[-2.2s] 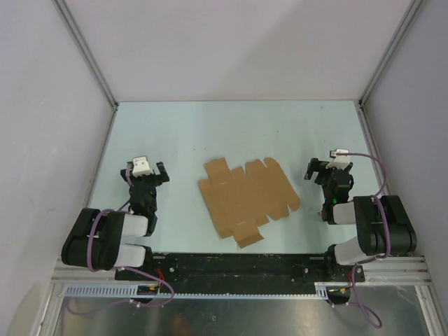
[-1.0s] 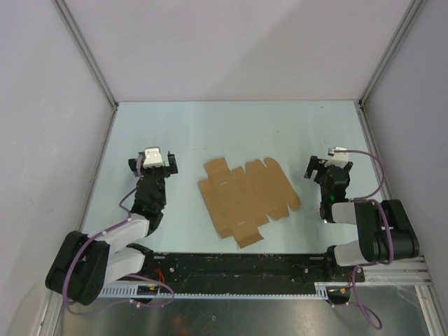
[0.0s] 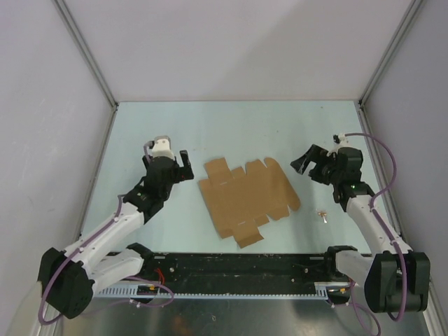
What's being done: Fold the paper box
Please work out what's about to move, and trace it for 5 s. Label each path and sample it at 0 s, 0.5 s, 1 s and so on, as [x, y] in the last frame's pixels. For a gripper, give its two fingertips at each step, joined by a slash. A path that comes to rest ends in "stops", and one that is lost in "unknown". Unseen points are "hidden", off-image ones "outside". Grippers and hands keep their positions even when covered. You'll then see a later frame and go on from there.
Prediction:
brown cardboard box blank: [246, 198] [246, 198] [246, 198] [248, 198] [249, 192] [241, 187] [234, 199] [236, 204] [240, 201] stops
robot's left gripper: [165, 166]/[188, 163] [187, 204]/[205, 198] [202, 214]/[215, 206] [215, 208]/[220, 205] [218, 202]/[218, 202] [214, 166]/[214, 166] [209, 177]/[209, 177] [226, 173]/[226, 173] [228, 167]/[233, 177] [210, 188]/[224, 193] [205, 202]/[219, 205]
robot's right gripper: [292, 163]/[309, 170] [275, 178]/[292, 181] [273, 181]/[287, 183] [274, 178]/[288, 180] [274, 178]/[288, 179] [277, 172]/[293, 173] [279, 176]/[295, 176] [281, 177]/[298, 177] [284, 176]/[302, 176] [274, 167]/[291, 166] [273, 193]/[286, 193]

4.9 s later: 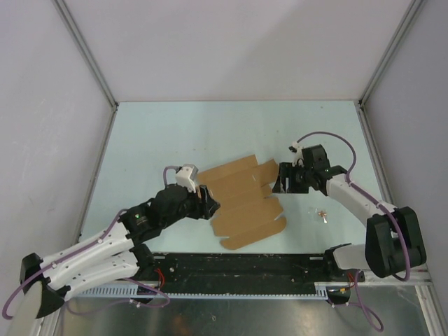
brown cardboard box blank: [240, 201] [240, 201] [239, 201] [238, 203] [236, 205] [232, 211] stops
robot's left gripper: [205, 202]/[219, 204] [203, 205]/[217, 207] [202, 207]/[216, 209] [201, 209]/[214, 211] [198, 209]/[211, 210] [195, 208]/[209, 208] [192, 208]/[209, 207] [185, 203]/[204, 201] [182, 201]/[201, 200] stops
robot's right gripper: [273, 190]/[286, 191] [271, 199]/[284, 200] [267, 202]/[275, 202] [270, 211]/[272, 211] [269, 214]/[269, 214] [256, 228]/[259, 228] [256, 166]/[271, 164] [244, 158]/[255, 151] [240, 171]/[248, 163] [241, 174]/[248, 168] [238, 179]/[242, 175]

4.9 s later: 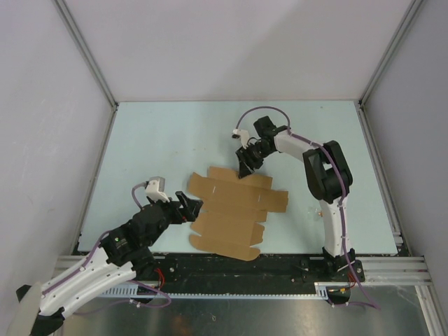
brown cardboard box blank: [232, 211] [231, 213] [229, 213] [228, 206] [233, 203] [233, 205] [233, 208] [233, 209] [231, 206] [228, 204] [233, 200]
robot's left gripper: [181, 202]/[201, 201] [179, 200]/[199, 199] [176, 197]/[197, 197] [182, 176]/[203, 179] [180, 158]/[199, 163] [195, 164]/[210, 173] [205, 167]/[214, 175] [212, 166]/[215, 169] [211, 167]/[214, 170] [216, 168]/[220, 171] [217, 167]/[221, 171]
robot's right gripper: [240, 178]/[244, 173] [238, 180]/[239, 178] [238, 187]/[238, 187] [239, 176]/[239, 176] [240, 177]/[240, 177] [241, 183]/[241, 183] [241, 183]/[241, 183] [240, 183]/[240, 183] [239, 179]/[239, 179] [236, 178]/[236, 178] [234, 180]/[234, 180]

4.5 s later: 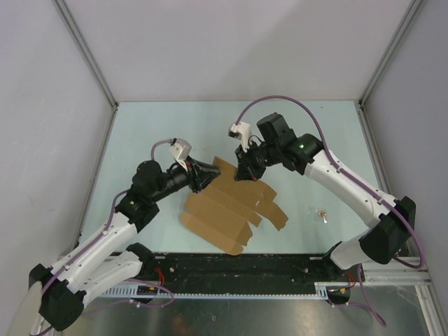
brown cardboard box blank: [228, 204] [233, 200] [238, 196] [242, 195] [242, 197] [243, 197] [242, 198] [241, 199] [240, 200] [238, 200] [243, 203]
robot's left gripper: [216, 168]/[220, 171] [216, 167]/[220, 170] [192, 167]/[204, 173] [197, 179]/[207, 183] [201, 176]/[210, 180] [207, 181]/[211, 184] [210, 187]/[214, 189] [212, 189]/[215, 191] [217, 191]/[220, 194] [218, 191]/[222, 194] [211, 190]/[216, 194]
robot's right gripper: [235, 178]/[235, 178] [235, 179]/[235, 179] [251, 167]/[251, 167] [251, 172]/[251, 172] [250, 174]/[250, 174] [250, 174]/[250, 174] [249, 174]/[249, 174] [247, 175]/[247, 175] [246, 179]/[246, 179] [242, 180]/[242, 180] [251, 176]/[251, 176]

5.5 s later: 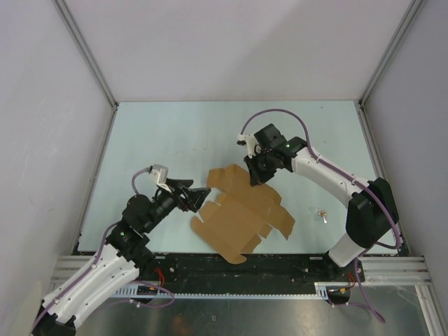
brown cardboard box blank: [241, 209] [238, 209] [239, 210] [243, 205] [246, 200] [249, 198] [251, 196] [252, 195] [251, 198] stops
robot's left gripper: [194, 181]/[210, 188] [184, 177]/[201, 183] [164, 167]/[186, 167] [167, 166]/[187, 165] [170, 159]/[189, 160] [177, 155]/[191, 156] [175, 151]/[192, 152] [167, 149]/[184, 147] [198, 159]/[209, 163] [208, 161]/[218, 167] [215, 166]/[224, 173]
robot's right gripper: [252, 184]/[252, 184] [250, 184]/[250, 184] [251, 189]/[251, 189] [256, 180]/[256, 180] [261, 176]/[261, 176] [261, 180]/[261, 180] [263, 172]/[263, 172] [263, 168]/[263, 168] [258, 171]/[258, 171] stops

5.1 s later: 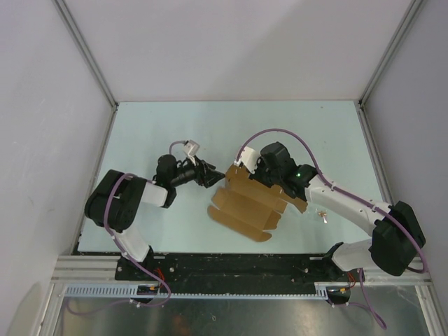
brown cardboard box blank: [253, 200] [253, 203] [253, 206] [251, 207] [250, 208] [248, 207] stops
robot's left gripper: [216, 168]/[225, 174] [218, 172]/[225, 179] [219, 173]/[226, 180] [222, 177]/[228, 184] [224, 179]/[229, 186] [225, 179]/[230, 186] [225, 178]/[230, 186] [221, 178]/[229, 187] [224, 177]/[231, 187] [227, 180]/[234, 190] [225, 182]/[232, 192]
robot's right gripper: [258, 173]/[258, 173] [259, 174]/[259, 174] [259, 178]/[259, 178] [261, 177]/[261, 177] [261, 177]/[261, 177] [260, 177]/[260, 177] [258, 178]/[258, 178] [257, 179]/[257, 179] [256, 180]/[256, 180] stops

